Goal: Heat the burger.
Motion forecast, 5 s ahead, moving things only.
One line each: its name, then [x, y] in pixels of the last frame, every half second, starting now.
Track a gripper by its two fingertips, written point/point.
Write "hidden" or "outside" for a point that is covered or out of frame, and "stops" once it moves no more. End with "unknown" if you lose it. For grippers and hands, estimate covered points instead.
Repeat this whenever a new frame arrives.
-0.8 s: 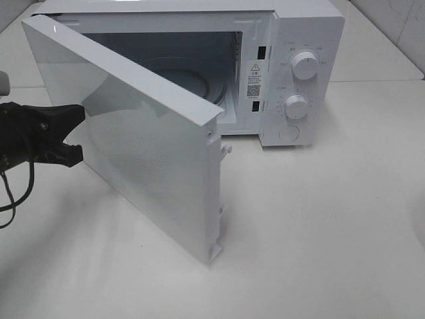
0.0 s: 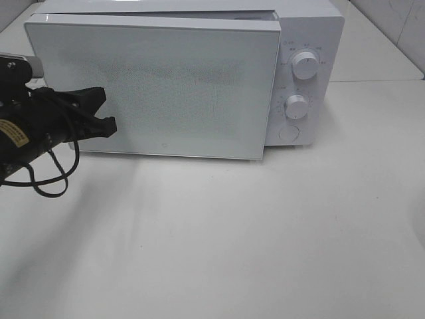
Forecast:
black robot gripper: [104, 93]/[115, 124] [136, 93]/[150, 123] [168, 92]/[185, 122] [202, 84]/[221, 118] [215, 76]/[237, 110] [230, 67]/[257, 103] [244, 100]/[268, 132] [239, 142]/[249, 176] [133, 114]/[144, 163] outside outside

